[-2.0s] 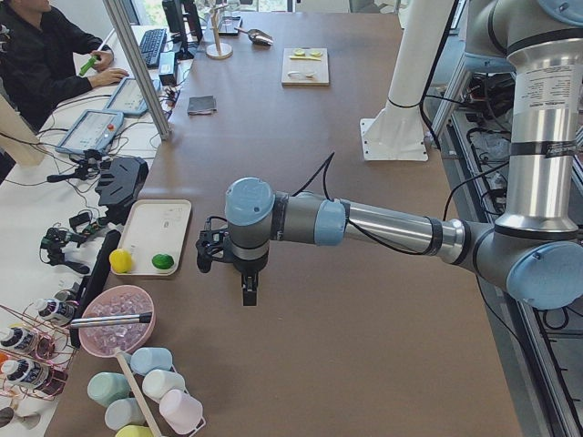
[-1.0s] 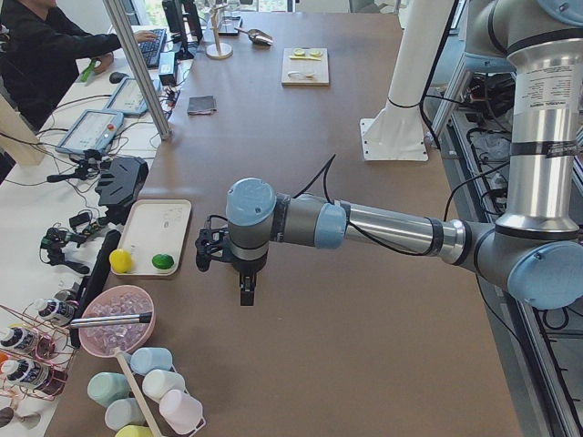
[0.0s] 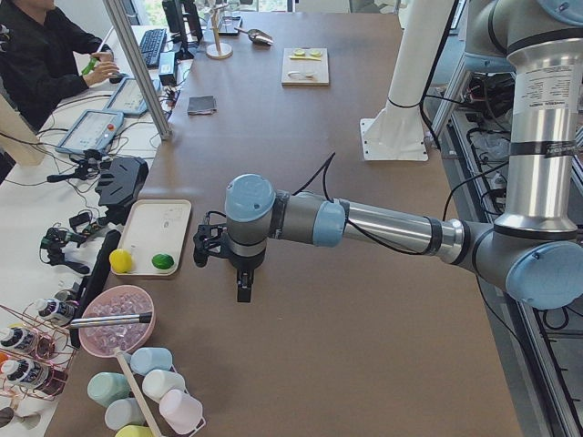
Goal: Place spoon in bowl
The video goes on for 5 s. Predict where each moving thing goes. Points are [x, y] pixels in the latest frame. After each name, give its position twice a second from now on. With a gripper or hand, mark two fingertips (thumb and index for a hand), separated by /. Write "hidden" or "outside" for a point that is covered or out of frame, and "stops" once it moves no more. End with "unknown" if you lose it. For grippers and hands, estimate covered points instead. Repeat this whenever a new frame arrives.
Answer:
light green bowl: hidden hidden hidden [236, 247] [236, 247] hidden hidden hidden hidden hidden [261, 127]
robot's left gripper: [243, 297]/[246, 263] [236, 292]/[242, 259] [232, 282]/[244, 252] [220, 265]/[229, 237] [222, 261]/[229, 235] [228, 265]/[235, 241] [232, 269]/[238, 247] [234, 254]/[234, 253] [217, 201]/[218, 200] [234, 149]/[234, 148] [261, 140]/[261, 140]
robot's right gripper: [298, 5]/outside [294, 4]/outside [290, 6]/[288, 1] [289, 9]/[286, 4] [287, 11]/[284, 6] [285, 10]/[283, 5] stops

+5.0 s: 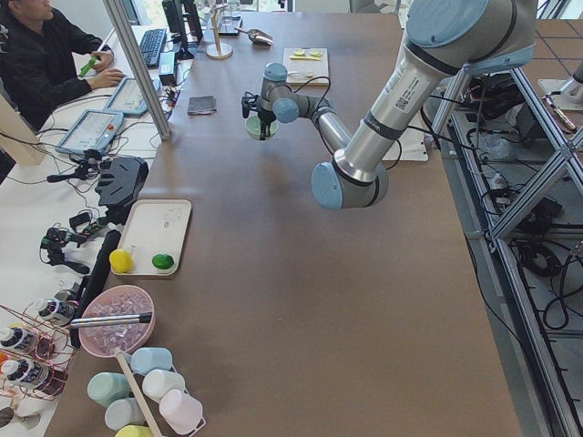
white spoon: [302, 75] [302, 75] [302, 75] [302, 75] [302, 75] [302, 75] [302, 74] [302, 71] [302, 68] [286, 70] [258, 81]
robot's left gripper: [261, 140]/[261, 140] [270, 142]/[270, 141] [263, 142]/[264, 131] [229, 149]/[234, 131] [209, 165]/[214, 145] [204, 168]/[209, 147] [204, 168]/[209, 147] [204, 167]/[209, 147] [204, 167]/[209, 147] [203, 169]/[208, 148] [199, 176]/[204, 155]
robot's right gripper: [282, 10]/[280, 6] [281, 9]/[280, 5] [279, 10]/[278, 7] [276, 23]/[276, 19] [276, 45]/[277, 40] [285, 66]/[287, 60] [294, 76]/[295, 68] [296, 78]/[296, 74] [295, 75]/[295, 74] [281, 71]/[282, 70] [249, 83]/[250, 82]

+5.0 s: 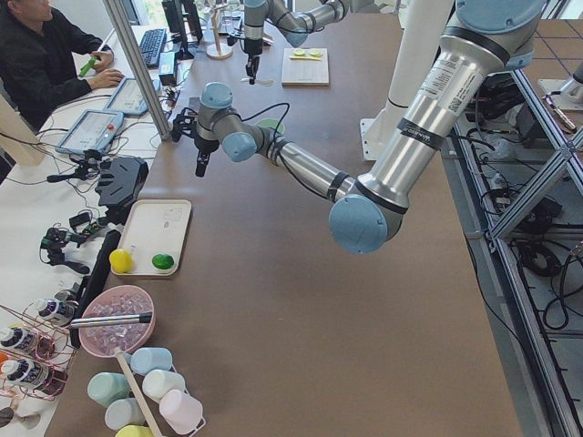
white spoon: [258, 81] [248, 106] [253, 120] [256, 124] [258, 128] stops
hand on the right: [115, 70]/[126, 74] [113, 69]/[124, 72] [100, 62]/[110, 63] [94, 63]/[103, 63] [88, 63]/[96, 64] stops
robot's left gripper: [199, 176]/[204, 155] [196, 181]/[201, 160] [190, 186]/[194, 164] [187, 187]/[191, 164] [183, 183]/[187, 161] [175, 177]/[182, 156] [159, 190]/[170, 168] [163, 206]/[174, 184] [165, 233]/[179, 209] [201, 293]/[214, 263] [221, 317]/[232, 285]
robot's right gripper: [249, 83]/[250, 82] [235, 107]/[237, 105] [240, 120]/[241, 118] [245, 124]/[246, 122] [247, 126]/[249, 121] [237, 110]/[239, 100] [234, 75]/[236, 66] [237, 48]/[241, 41] [259, 18]/[260, 8] [284, 12]/[284, 3] [290, 16]/[291, 8]

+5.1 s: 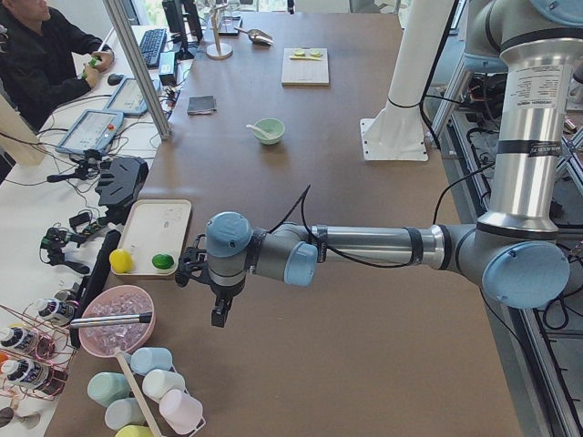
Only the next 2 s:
robot's left gripper: [222, 320]/[232, 287] [221, 324]/[230, 290] [220, 319]/[229, 285] [220, 296]/[225, 263] [221, 296]/[226, 262]

